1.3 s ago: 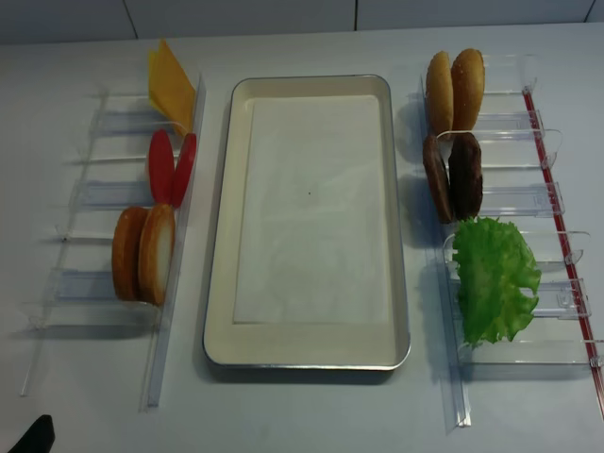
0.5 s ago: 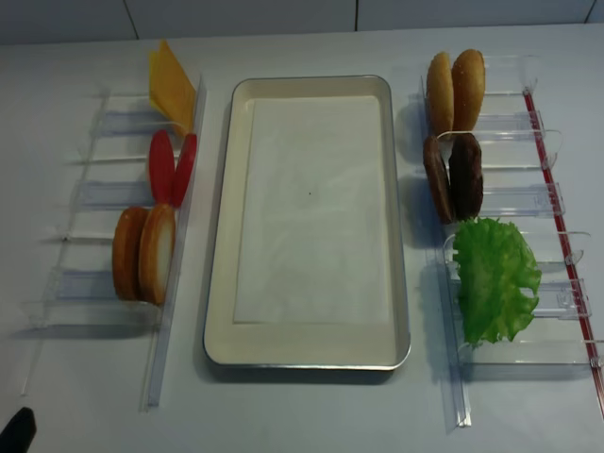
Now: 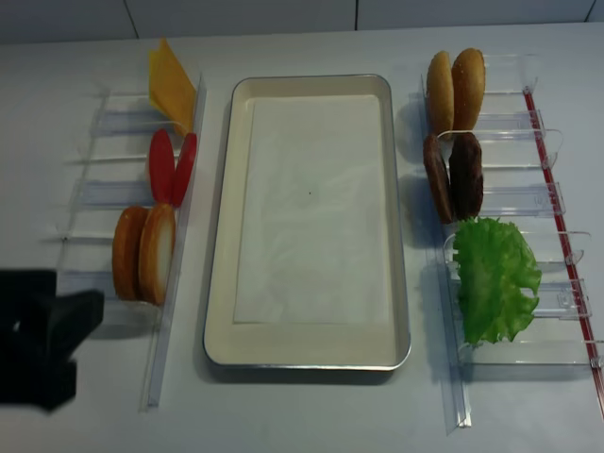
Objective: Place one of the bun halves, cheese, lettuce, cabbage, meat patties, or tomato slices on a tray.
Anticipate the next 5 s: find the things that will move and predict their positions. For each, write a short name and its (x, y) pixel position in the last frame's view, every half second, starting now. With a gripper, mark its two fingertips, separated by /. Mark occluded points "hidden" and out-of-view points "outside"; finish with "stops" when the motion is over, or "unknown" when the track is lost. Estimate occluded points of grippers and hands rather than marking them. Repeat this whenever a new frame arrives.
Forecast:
black robot gripper: (102, 297)/(95, 293) (123, 282)/(110, 280) (144, 266)/(125, 267) (165, 251)/(140, 253) (164, 242)/(138, 245) (161, 233)/(135, 237) (160, 230)/(133, 233) (161, 234)/(134, 237) (159, 238)/(132, 239) (164, 249)/(137, 251) (158, 251)/(132, 252)

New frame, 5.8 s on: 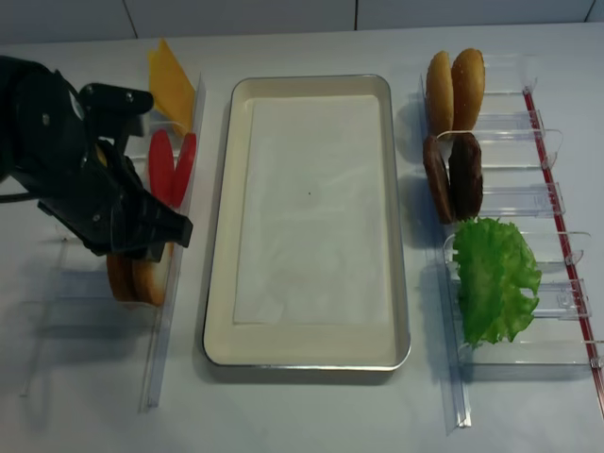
bun half with pale cut face: (153, 258) (153, 258) (152, 258) (148, 253) (149, 252) (171, 232) (234, 218) (299, 216) (308, 225) (317, 234) (320, 244)
brown-crusted bun half: (124, 256) (124, 256) (126, 256) (127, 255) (128, 255) (145, 255) stops
black robot gripper: (155, 260)/(129, 260) (154, 260)/(130, 260) (151, 260)/(130, 260) (147, 253)/(126, 252) (149, 253)/(127, 252) (166, 232)/(147, 233) (226, 221)/(208, 224) (289, 219)/(271, 225) (299, 227)/(281, 233) (308, 234)/(291, 241) (312, 243)/(295, 250)

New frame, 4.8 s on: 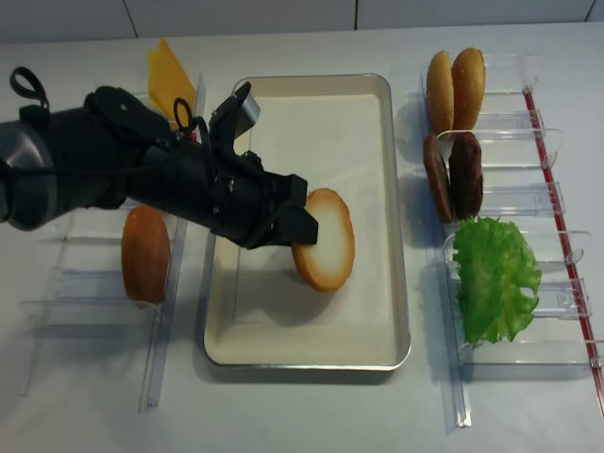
bun half with pale cut face: (323, 240) (317, 251) (317, 253) (317, 255) (314, 262) (309, 268) stops
black robot gripper: (314, 238)/(297, 245) (309, 249)/(292, 257) (308, 251)/(291, 259) (308, 253)/(291, 261) (308, 264)/(284, 269) (297, 252)/(275, 250) (274, 235)/(254, 229) (243, 215)/(222, 210) (126, 210)/(106, 206) (69, 297)/(52, 305) (50, 389)/(43, 386)

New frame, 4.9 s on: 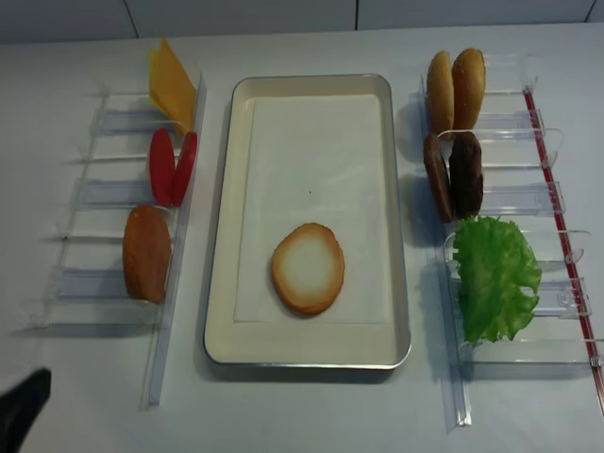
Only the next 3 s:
black robot gripper: (50, 375)/(42, 371) (52, 433)/(45, 431) (52, 431)/(45, 429) (42, 423)/(35, 422) (15, 407)/(9, 406) stops

